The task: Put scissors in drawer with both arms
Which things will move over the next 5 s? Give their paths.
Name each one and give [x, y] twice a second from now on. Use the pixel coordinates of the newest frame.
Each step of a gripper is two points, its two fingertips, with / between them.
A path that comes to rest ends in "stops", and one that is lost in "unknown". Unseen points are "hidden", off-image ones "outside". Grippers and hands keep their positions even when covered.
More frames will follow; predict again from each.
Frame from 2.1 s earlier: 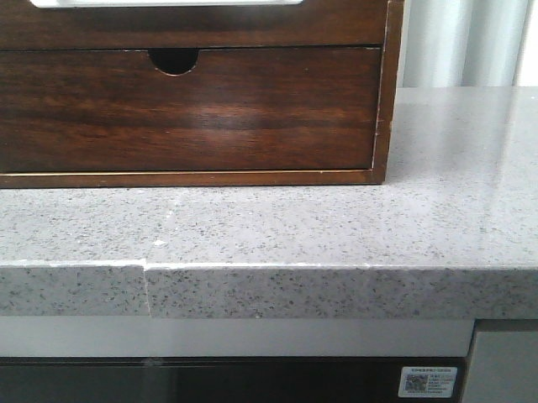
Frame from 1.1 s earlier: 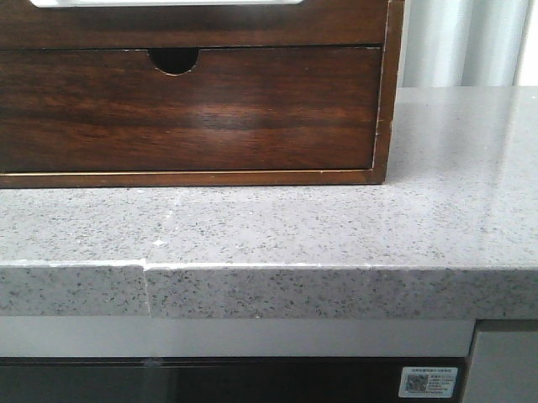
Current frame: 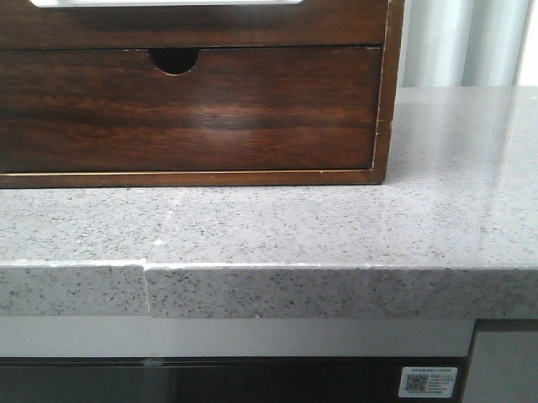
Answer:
dark wooden drawer with white handle: [192, 23] [192, 23] [192, 23] [192, 23] [192, 23] [192, 23] [192, 23] [195, 23] [211, 29] [227, 34] [232, 41]
left gripper: outside outside outside outside [26, 19]/[17, 0] [64, 23]/[47, 0] [81, 14]/[68, 0] [74, 4]/[68, 0] outside outside outside

